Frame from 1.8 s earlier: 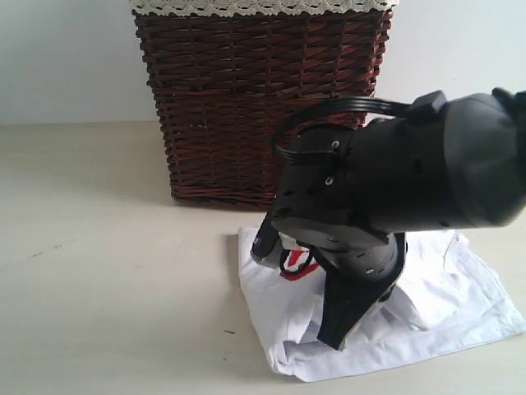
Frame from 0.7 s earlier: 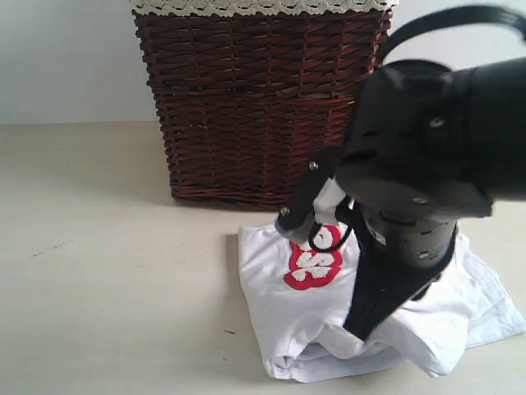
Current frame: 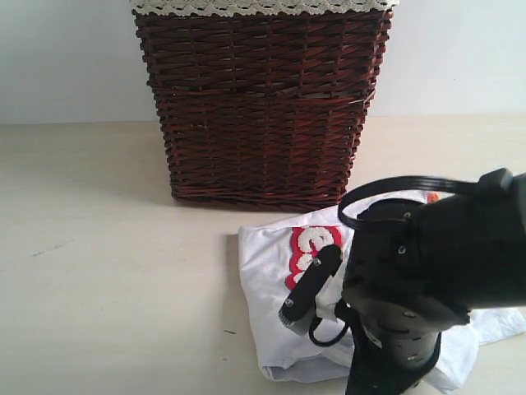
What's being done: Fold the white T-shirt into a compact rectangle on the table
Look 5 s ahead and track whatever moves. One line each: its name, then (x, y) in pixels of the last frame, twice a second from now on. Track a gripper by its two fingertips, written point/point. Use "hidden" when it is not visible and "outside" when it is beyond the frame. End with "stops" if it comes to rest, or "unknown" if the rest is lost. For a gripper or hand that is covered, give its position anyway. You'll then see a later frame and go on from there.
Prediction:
white T-shirt with red logo: (372, 290) (372, 290) (372, 290) (368, 290) (381, 284) (407, 278) (411, 284) (399, 292) (380, 302) (379, 299) (379, 296)
robot's right gripper: (398, 371)/(399, 371) (449, 258)/(508, 229) (454, 289)/(511, 288) (424, 300)/(468, 304) (463, 280)/(470, 280) (501, 217)/outside (417, 249)/(418, 249) (403, 351)/(404, 351) (336, 345)/(336, 345) (484, 245)/outside (438, 258)/(481, 262)

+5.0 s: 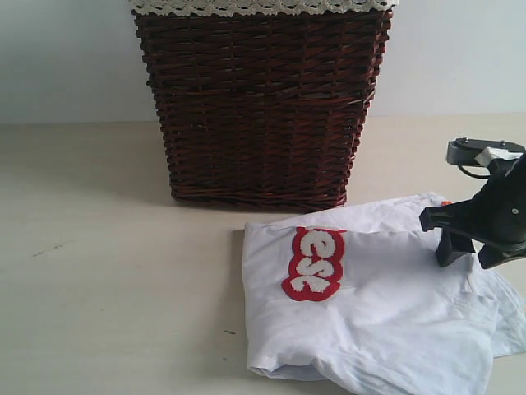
white T-shirt with red logo: (379, 296) (380, 295) (382, 292) (389, 286) (396, 279) (396, 282) stops
robot's right gripper: (438, 258)/(481, 262) (439, 260)/(464, 262) (457, 198)/(460, 198) (440, 171)/(468, 167) (430, 192)/(431, 192) (379, 313)/(380, 313) (376, 299)/(376, 298) (514, 243)/(514, 243) (468, 218)/(468, 218) (402, 240)/(403, 240) (374, 320)/(374, 320)

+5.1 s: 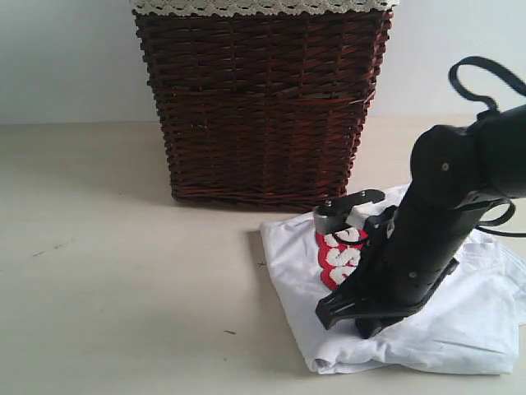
white T-shirt with red logo: (396, 284) (387, 300) (384, 305) (385, 302) stops
robot's right gripper: (364, 329)/(364, 329) (326, 360)/(326, 360) (299, 300)/(300, 300) (435, 275)/(435, 274) (407, 227)/(408, 227) (409, 216)/(409, 216) (367, 212)/(367, 212) (301, 204)/(302, 204) (347, 148)/(348, 148) (449, 45)/(449, 45) outside

